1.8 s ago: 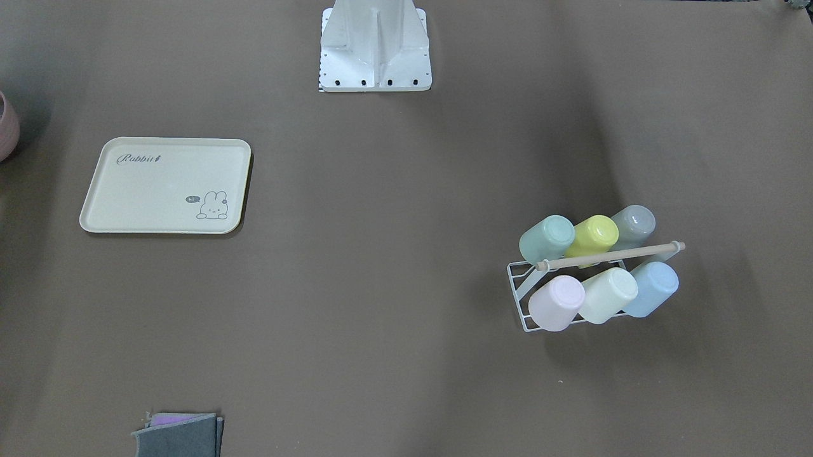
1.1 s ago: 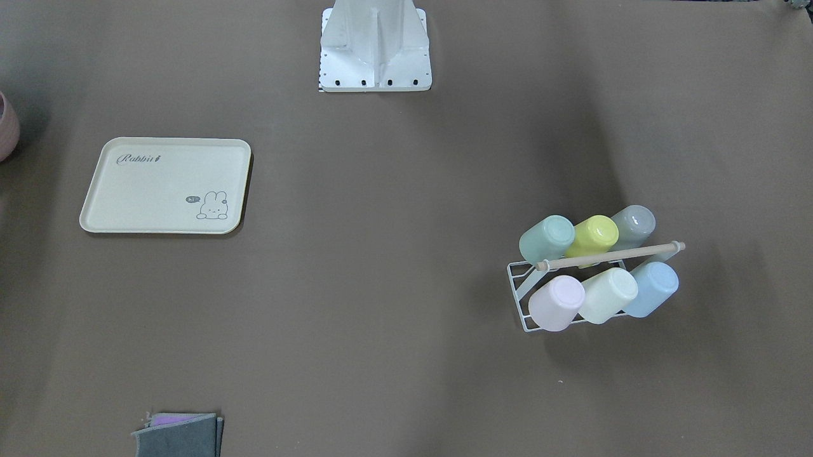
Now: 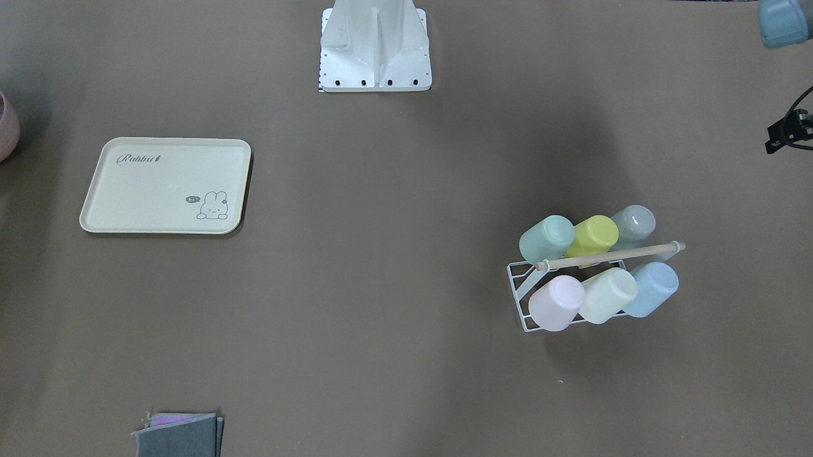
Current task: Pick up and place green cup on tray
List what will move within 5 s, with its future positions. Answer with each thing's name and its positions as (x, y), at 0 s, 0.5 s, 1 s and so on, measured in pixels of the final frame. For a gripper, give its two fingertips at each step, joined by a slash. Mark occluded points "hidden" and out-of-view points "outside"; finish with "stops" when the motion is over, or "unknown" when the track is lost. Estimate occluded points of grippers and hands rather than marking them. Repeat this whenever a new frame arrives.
robot's left gripper: outside/(771, 150) (761, 149)/(703, 144) (711, 145)/(654, 131) (656, 159)/(615, 135) (605, 168)/(586, 139) (585, 190)/(582, 154) (562, 212)/(568, 173) (539, 221)/(554, 182) (525, 229)/(547, 192) (524, 238)/(549, 202) (527, 249)/(553, 213)
robot's right gripper: outside outside outside outside outside outside (67, 182)/(25, 187) (93, 181)/(55, 186) (106, 185)/(69, 188) (110, 185)/(80, 187) (112, 184)/(91, 186)

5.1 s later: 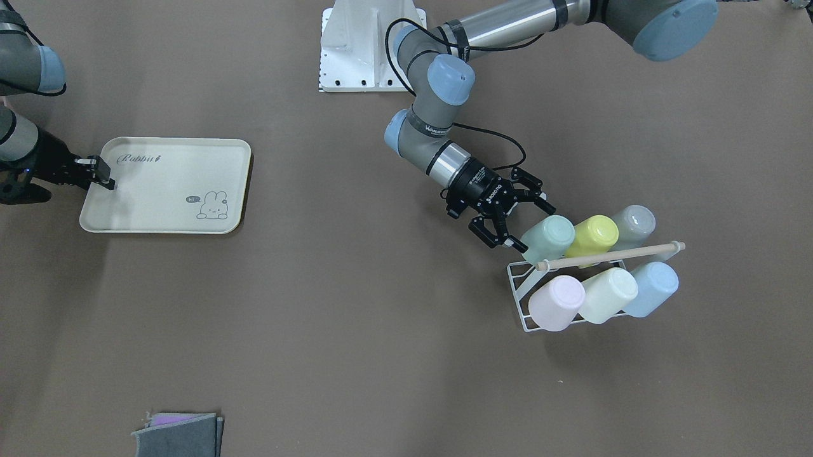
green cup: (546, 239) (546, 239) (546, 239) (550, 238) (554, 238) (557, 230) (557, 215) (557, 200) (552, 181) (547, 162) (518, 168)
cream rabbit tray: (166, 185) (170, 187) (174, 189) (199, 205) (231, 228) (265, 245) (300, 257) (333, 264) (357, 253) (382, 241) (383, 241)
robot's left gripper: (528, 250)/(554, 214) (530, 254)/(556, 221) (537, 257)/(562, 224) (551, 262)/(575, 228) (562, 265)/(584, 232) (566, 264)/(584, 236) (560, 253)/(578, 225) (571, 224)/(588, 195) (569, 202)/(587, 173) (564, 182)/(573, 158) (560, 151)/(543, 141)
robot's right gripper: (113, 184)/(93, 186) (107, 184)/(100, 185) (104, 185)/(102, 185) (100, 196)/(99, 196) (137, 222)/(136, 222) (182, 251)/(180, 251) (214, 269)/(212, 269) (253, 262)/(251, 262) (293, 243)/(291, 243) (303, 239)/(301, 239) (297, 240)/(284, 241)

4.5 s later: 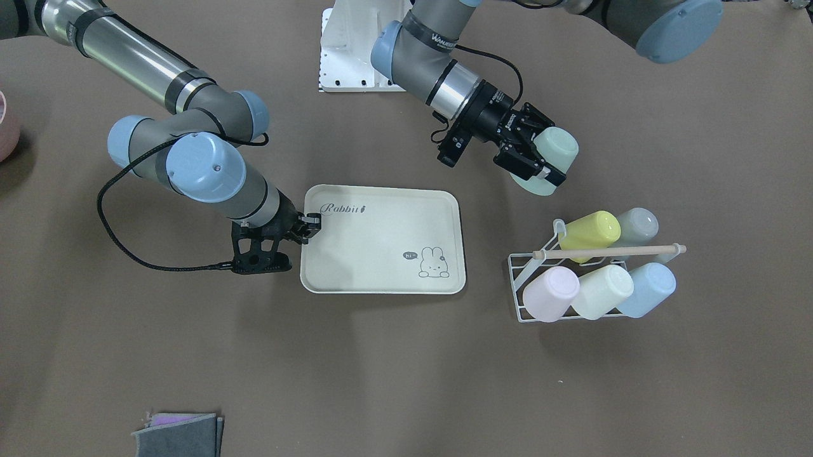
green cup: (546, 160) (515, 168) (485, 177) (455, 201) (425, 230) (405, 244) (398, 240) (391, 237) stops
robot's left gripper: (564, 180)/(571, 157) (558, 151)/(540, 142) (520, 169)/(491, 169) (465, 204)/(432, 202) (435, 249)/(400, 247) (423, 257)/(388, 256) (414, 250)/(379, 251) (407, 252)/(374, 253) stops
robot's right gripper: (303, 239)/(301, 239) (296, 240)/(281, 241) (248, 222)/(203, 224) (139, 210)/(85, 213) (18, 193)/outside outside outside outside outside stops

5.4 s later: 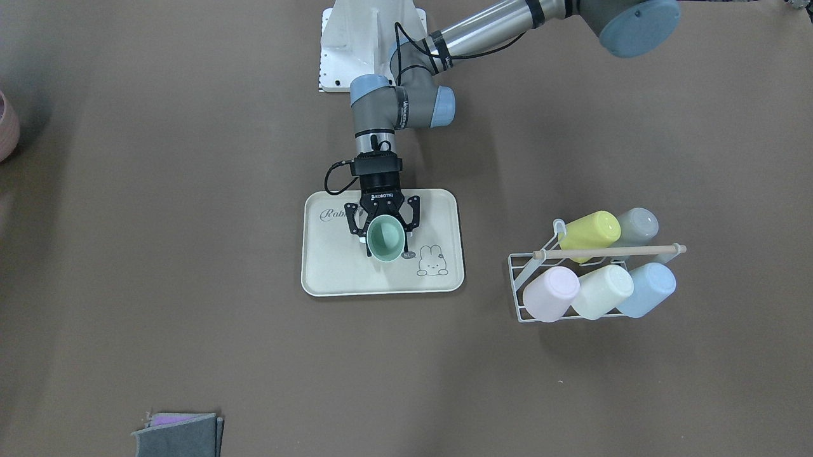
green cup: (385, 239) (384, 235) (383, 232) (382, 227) stops
robot's left gripper: (403, 253)/(371, 257) (401, 251)/(369, 254) (402, 246)/(364, 250) (401, 236)/(356, 238) (405, 217)/(360, 217) (406, 191)/(358, 187) (433, 215)/(377, 201) (590, 279)/(524, 268) (776, 266)/(705, 256) outside/(784, 206) outside

